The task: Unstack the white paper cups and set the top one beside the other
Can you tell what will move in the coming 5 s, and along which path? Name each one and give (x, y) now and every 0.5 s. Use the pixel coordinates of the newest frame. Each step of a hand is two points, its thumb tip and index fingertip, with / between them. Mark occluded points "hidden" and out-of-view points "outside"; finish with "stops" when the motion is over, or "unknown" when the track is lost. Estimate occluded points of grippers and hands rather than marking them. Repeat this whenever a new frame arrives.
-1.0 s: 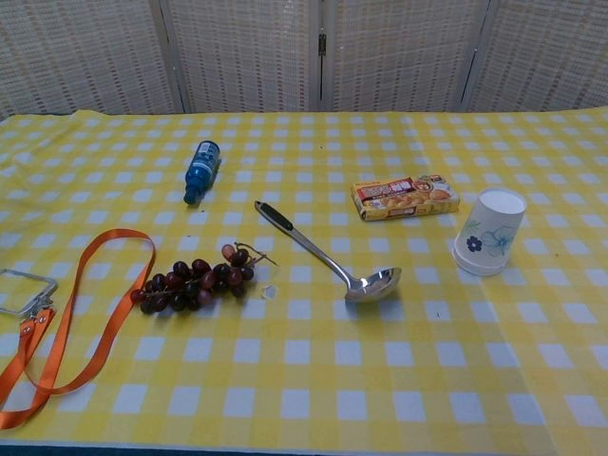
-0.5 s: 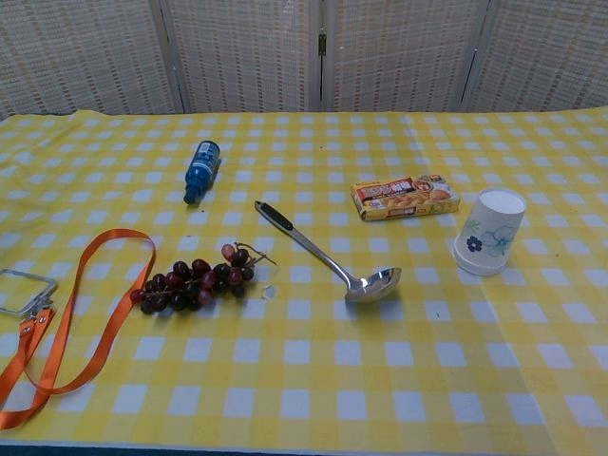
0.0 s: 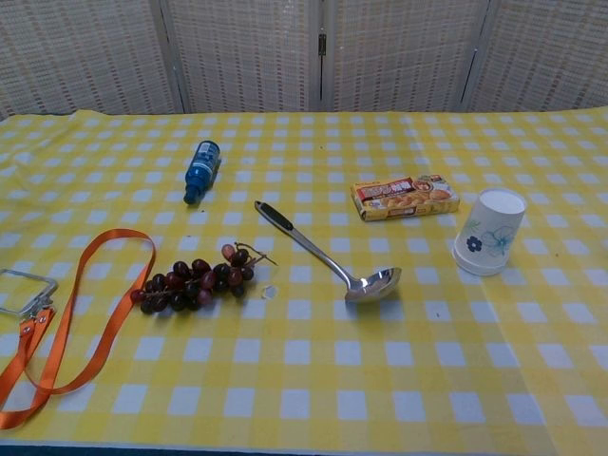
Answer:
white paper cup with dark blue flower print: (490, 231) (490, 231) (490, 231) (490, 231) (490, 231) (489, 223) (505, 195) (513, 178) (492, 166) (446, 197) (434, 229)
five-fingered robot hand: outside (575, 209)/(515, 148) (534, 219)/(482, 177) (524, 220)/(478, 186) (514, 217)/(476, 191) (512, 211)/(478, 188) (532, 183)/(495, 159) (544, 165)/(504, 139) (525, 151)/(484, 126) (472, 183)/(435, 160) (455, 218)/(421, 196)

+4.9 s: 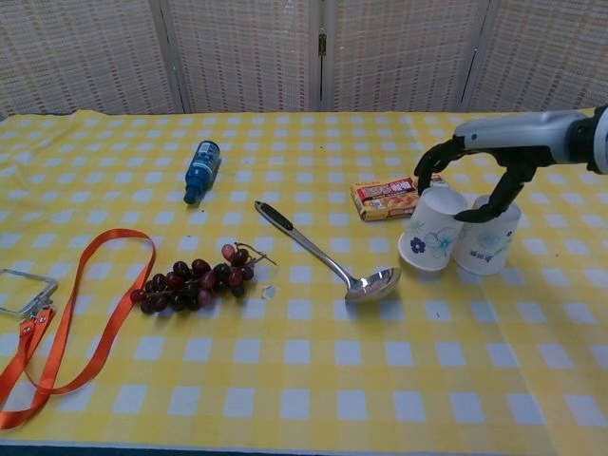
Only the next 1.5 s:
five-fingered robot hand: (455, 218)/(421, 195) (456, 221)/(423, 198) (457, 219)/(417, 186) (496, 187)/(455, 138)

